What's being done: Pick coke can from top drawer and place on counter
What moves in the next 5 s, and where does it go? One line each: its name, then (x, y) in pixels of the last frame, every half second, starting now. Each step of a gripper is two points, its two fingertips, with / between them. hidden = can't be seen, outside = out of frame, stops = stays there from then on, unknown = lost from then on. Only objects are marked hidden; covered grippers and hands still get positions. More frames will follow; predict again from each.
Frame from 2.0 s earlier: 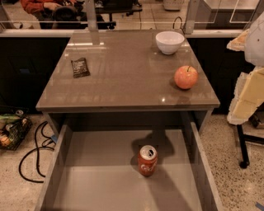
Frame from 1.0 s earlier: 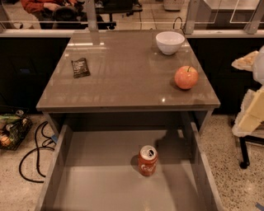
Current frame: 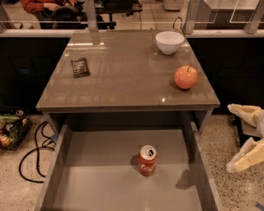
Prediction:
robot gripper: (228, 107)/(229, 169) (222, 116)/(219, 179) (217, 120)/(213, 183) (203, 120)/(200, 182) (185, 123)/(180, 181) (171, 126)/(166, 182) (162, 130)/(157, 184) (154, 135)/(149, 181) (146, 141)/(142, 172) (140, 145)/(138, 166) (138, 144)/(136, 164)

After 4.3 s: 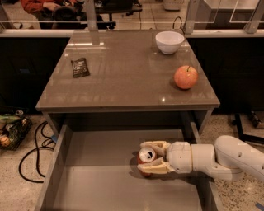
red coke can: (146, 162) (145, 160) (144, 159) (141, 154) (137, 140) (133, 122) (129, 97) (114, 74) (101, 61) (101, 59) (104, 59)
robot gripper: (141, 145)/(138, 167) (139, 144)/(137, 165) (137, 143)/(135, 163) (133, 138)/(131, 157) (128, 122)/(124, 142) (124, 102)/(119, 122) (119, 76)/(114, 95) (103, 53)/(98, 69) (90, 42)/(85, 55) (92, 42)/(87, 54) (96, 44)/(92, 54)

